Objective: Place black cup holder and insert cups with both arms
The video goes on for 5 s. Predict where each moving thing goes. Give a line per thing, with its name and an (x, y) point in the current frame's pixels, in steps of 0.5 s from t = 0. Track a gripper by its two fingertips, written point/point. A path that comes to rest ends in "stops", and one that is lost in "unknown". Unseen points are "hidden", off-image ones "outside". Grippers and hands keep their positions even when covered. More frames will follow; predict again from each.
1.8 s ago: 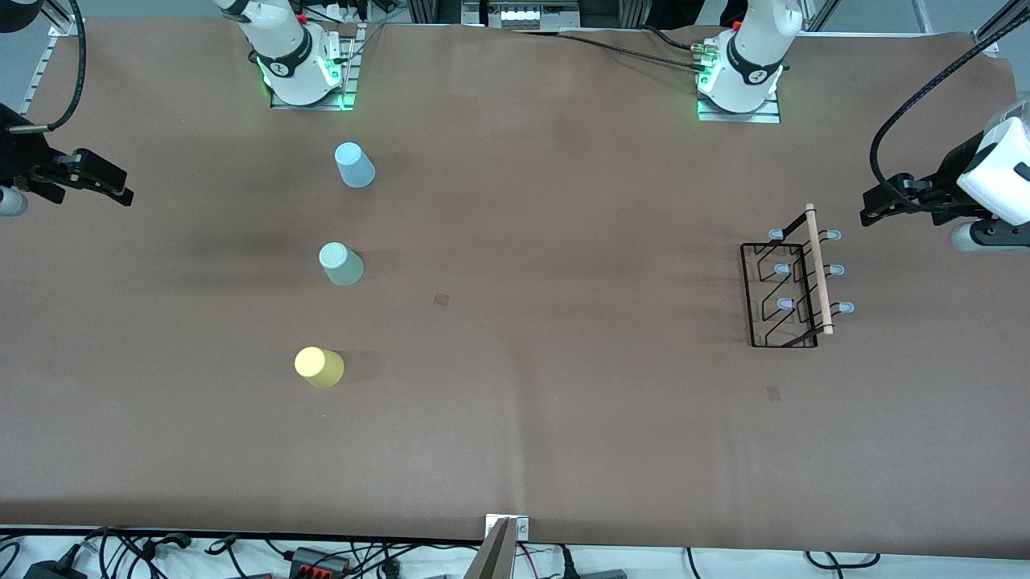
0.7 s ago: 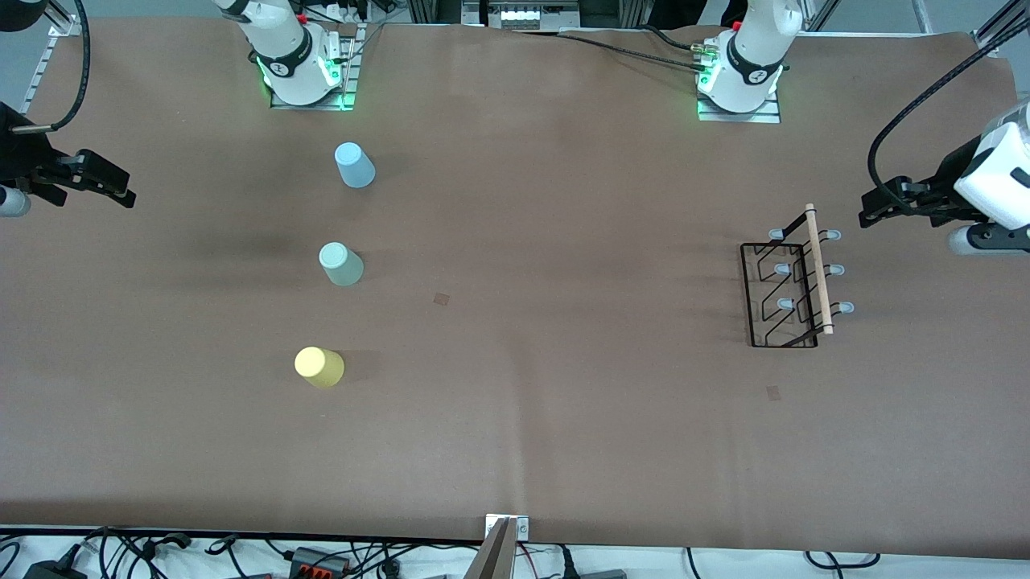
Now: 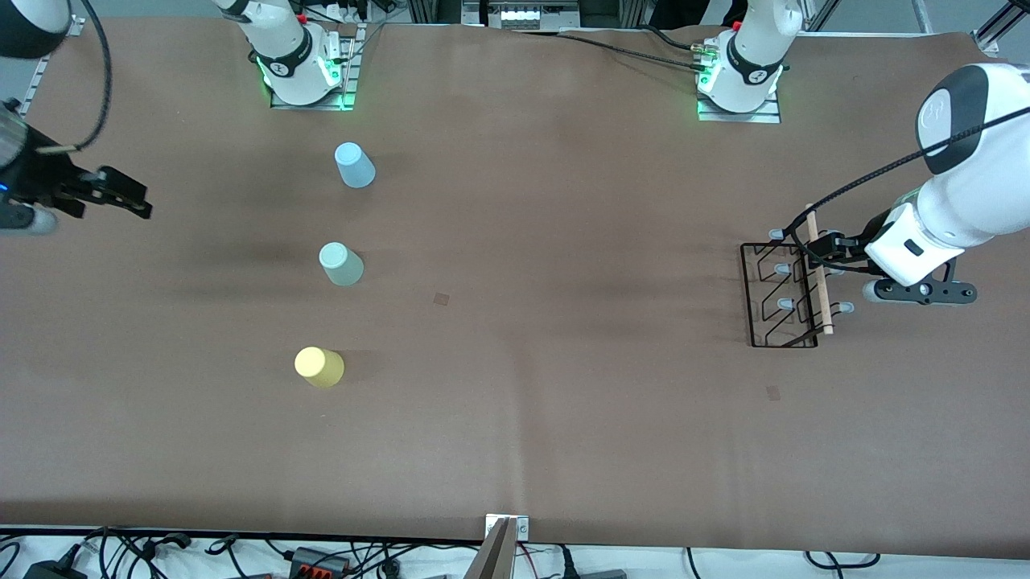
black wire cup holder with wooden handle: (792, 285) (792, 285) (792, 285) (791, 286) (790, 286) (774, 285) (650, 272) (555, 261) (532, 264) (525, 270) (525, 270)
pale green cup: (340, 264) (340, 264) (340, 264) (340, 264) (340, 264) (340, 264) (340, 264) (339, 264) (336, 265) (332, 266) (384, 248)
robot's left gripper: (812, 263)/(867, 266) (799, 261)/(847, 263) (792, 257)/(829, 259) (801, 259)/(823, 260) (809, 262)/(817, 262) (791, 261)/(799, 262) (666, 245)/(674, 246) (553, 237)/(561, 238) (521, 238)/(528, 239) (516, 245)/(529, 246) (612, 256)/(664, 253)
robot's right gripper: (86, 213)/(147, 214) (188, 251)/(242, 251) (249, 260)/(298, 258) (287, 263)/(333, 263) (303, 254)/(346, 256) (310, 254)/(351, 256) (316, 257)/(357, 260) (324, 258)/(352, 260) (314, 258)/(344, 259) (306, 258)/(338, 259) (328, 254)/(361, 254)

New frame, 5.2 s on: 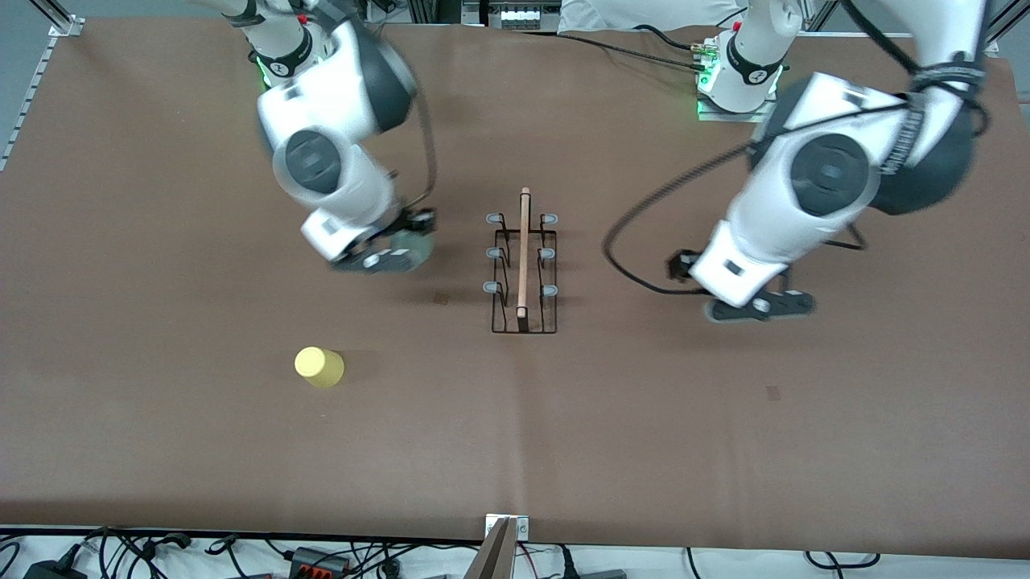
pale green cup: (409, 240) (473, 208) (497, 203) (499, 215) (498, 227) stops
robot's left gripper: (681, 275)/(738, 270) (822, 282)/(886, 285) (868, 239)/(934, 244) (861, 229)/(926, 233) stops
robot's right gripper: (384, 233)/(417, 233) (458, 194)/(491, 195) (473, 196)/(505, 196) (474, 203)/(506, 203) (478, 211)/(511, 211) (451, 232)/(498, 237) (313, 315)/(357, 331) (276, 363)/(321, 369) (285, 364)/(329, 367) (290, 364)/(331, 365) (297, 358)/(329, 358)

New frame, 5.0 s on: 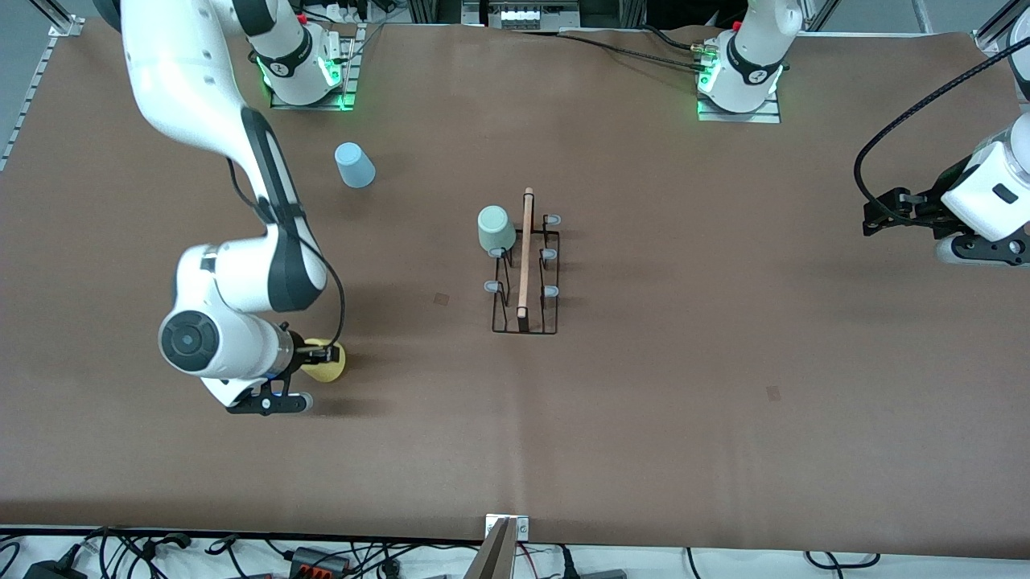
yellow cup: (320, 360) (417, 302) (468, 284) (485, 284) (492, 288) stops
robot's right gripper: (298, 356)/(330, 356) (388, 297)/(424, 295) (455, 272)/(490, 273) (468, 271)/(502, 272) (470, 276)/(503, 277) (471, 282)/(505, 283) (448, 291)/(497, 295) (338, 307)/(393, 314) (267, 318)/(323, 330) (140, 305)/(196, 317) (46, 273)/(108, 279)

